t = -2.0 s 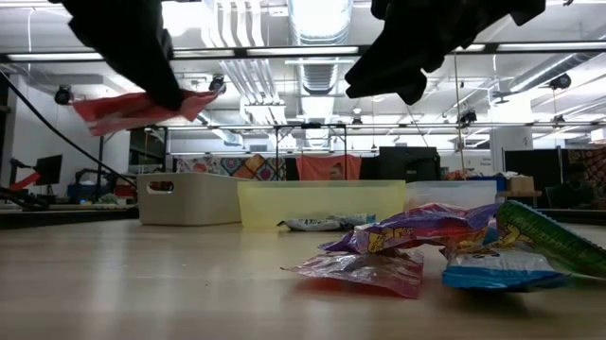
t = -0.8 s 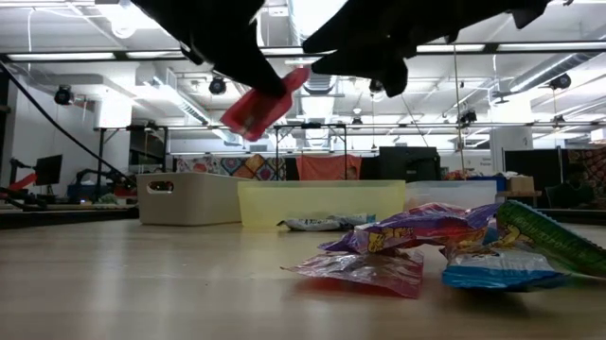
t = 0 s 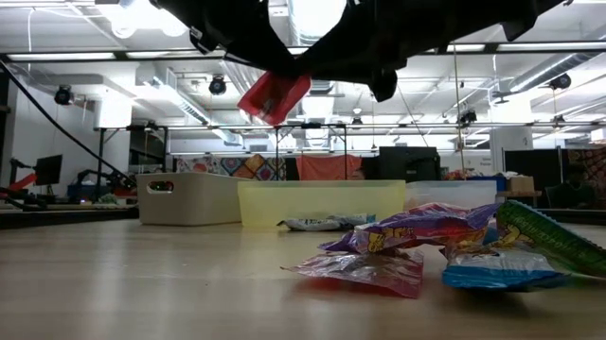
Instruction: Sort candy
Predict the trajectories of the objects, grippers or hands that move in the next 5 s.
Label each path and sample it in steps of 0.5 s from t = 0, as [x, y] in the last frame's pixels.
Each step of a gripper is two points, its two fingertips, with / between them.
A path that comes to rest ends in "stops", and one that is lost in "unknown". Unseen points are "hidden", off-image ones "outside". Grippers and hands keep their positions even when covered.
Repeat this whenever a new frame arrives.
small red candy packet: [276, 93] [280, 94] [342, 116] [404, 138] hidden hidden hidden hidden hidden hidden hidden
robot's left gripper: [297, 72]/[297, 72] [294, 76]/[298, 75] [281, 66]/[287, 65] [256, 63]/[260, 56] [249, 46]/[251, 36] [244, 51]/[246, 40] [221, 71]/[219, 59] [219, 91]/[214, 85] [283, 124]/[278, 131] [303, 197]/[305, 208] [298, 217]/[300, 229]
robot's right gripper: [297, 67]/[299, 72] [298, 71]/[298, 71] [315, 67]/[315, 67] [406, 119]/[406, 119] [429, 173]/[429, 173] [424, 190]/[426, 190] [421, 179]/[429, 178] [404, 127]/[411, 130] [400, 87]/[405, 94] stops

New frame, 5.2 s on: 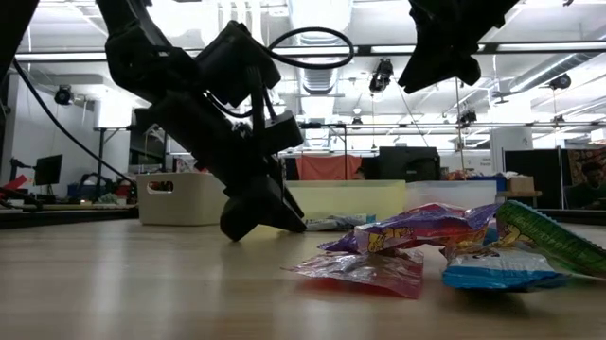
white and blue candy bar: [316, 224] [318, 225] [316, 229] [320, 228] [325, 222] [327, 193] [323, 155] [317, 125] hidden hidden hidden
robot's left gripper: [296, 220]/[298, 232] [297, 234]/[296, 242] [299, 223]/[294, 229] [311, 211]/[304, 219] [316, 241]/[311, 250] [315, 240]/[314, 241] [322, 144]/[321, 145] [300, 145]/[301, 146] [297, 151]/[298, 152] [302, 147]/[304, 147] [311, 112]/[309, 110]

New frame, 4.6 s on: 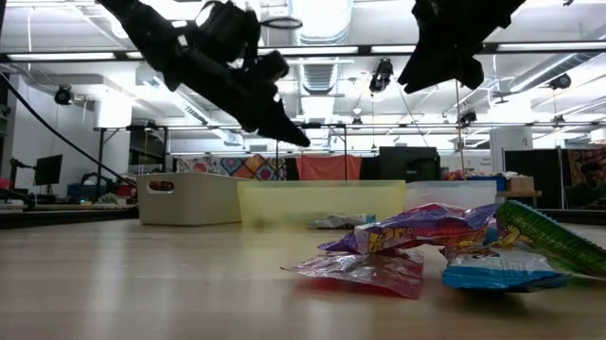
purple Nerds candy bag: [414, 229] [414, 229] [414, 229] [414, 229] [413, 229] [413, 229] [412, 229] [385, 179] [350, 116] [317, 62] [300, 51]
blue and silver snack packet: [500, 269] [500, 269] [500, 269] [500, 269] [500, 269] [500, 269] [500, 269] [492, 270] [482, 271] [475, 271] [475, 271]
robot's left gripper: [306, 144]/[307, 143] [309, 104]/[305, 102] [288, 89]/[278, 82] [262, 89]/[252, 76] [232, 36]/[222, 21] [232, 35]/[223, 20] [238, 32]/[230, 17] [239, 30]/[231, 15] [248, 25]/[238, 9] [271, 24]/outside [271, 53]/[242, 28]
robot's right gripper: [401, 82]/[406, 89] [402, 92]/[404, 101] [413, 86]/[406, 97] [431, 117]/[414, 132] [406, 117]/[400, 124] [464, 84]/[428, 120] [453, 208]/[411, 209] [416, 243]/[403, 238] [389, 164]/[388, 165] [308, 55]/[308, 56] [283, 16]/[283, 18]

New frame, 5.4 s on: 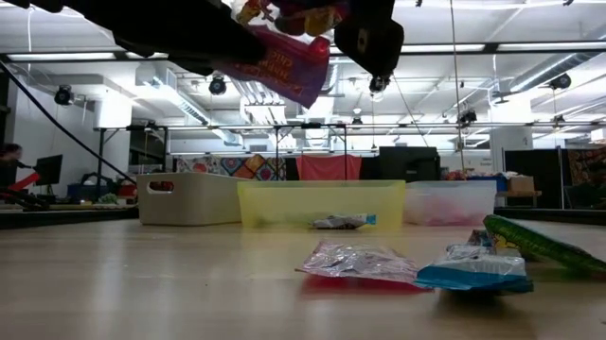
purple Nerds candy bag: [286, 42] [253, 92] [220, 142] [197, 184] [196, 192] hidden hidden hidden hidden hidden hidden
robot's left gripper: [262, 59]/[260, 57] [242, 70]/[242, 70] [201, 138]/[201, 138] [198, 169]/[200, 170] [215, 154]/[220, 155] [246, 111]/[247, 108] [250, 49]/[246, 39] [251, 51]/[247, 43] [249, 55]/[246, 48] [250, 64]/[246, 58] [250, 66]/[246, 61]
robot's right gripper: [277, 3]/[280, 20] outside/[312, 8] outside/[347, 21] [345, 12]/[352, 34] [370, 40]/[377, 59] [422, 76]/[414, 96] [393, 113]/[394, 120] [373, 139]/[380, 140] [359, 214]/[369, 201] [353, 226]/[364, 213] [355, 232]/[357, 229]

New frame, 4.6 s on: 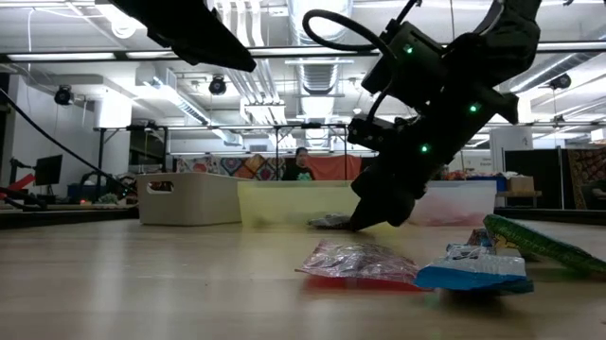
white and blue candy bar: [339, 222] [334, 221] [315, 169] [311, 146] [311, 171] [320, 218] stops
robot's left gripper: [250, 66]/[246, 61] [250, 66]/[247, 61] [239, 68]/[235, 59] [160, 35]/[148, 10] outside outside outside outside outside outside outside
robot's right gripper: [352, 229]/[362, 217] [356, 232]/[356, 231] [338, 176]/[338, 176] [336, 128]/[336, 128] [330, 170]/[330, 170] [331, 182]/[333, 180] [323, 167]/[328, 166] [317, 160]/[321, 160] [319, 161]/[323, 161] [319, 149]/[323, 149] [320, 77]/[318, 84]

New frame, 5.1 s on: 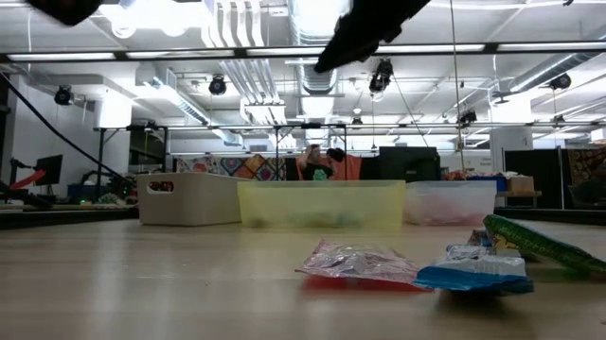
red candy pouch: hidden hidden hidden hidden hidden hidden hidden [367, 107] [422, 152] [434, 178] [436, 190]
robot's left gripper: outside outside outside outside outside outside [253, 6]/outside [220, 91]/[214, 80] [222, 97]/[220, 90] stops
robot's right gripper: [323, 62]/[318, 71] outside outside outside outside outside outside [360, 94]/[360, 94] [419, 143]/[419, 143] [421, 159]/[421, 159] [425, 162]/[433, 162]

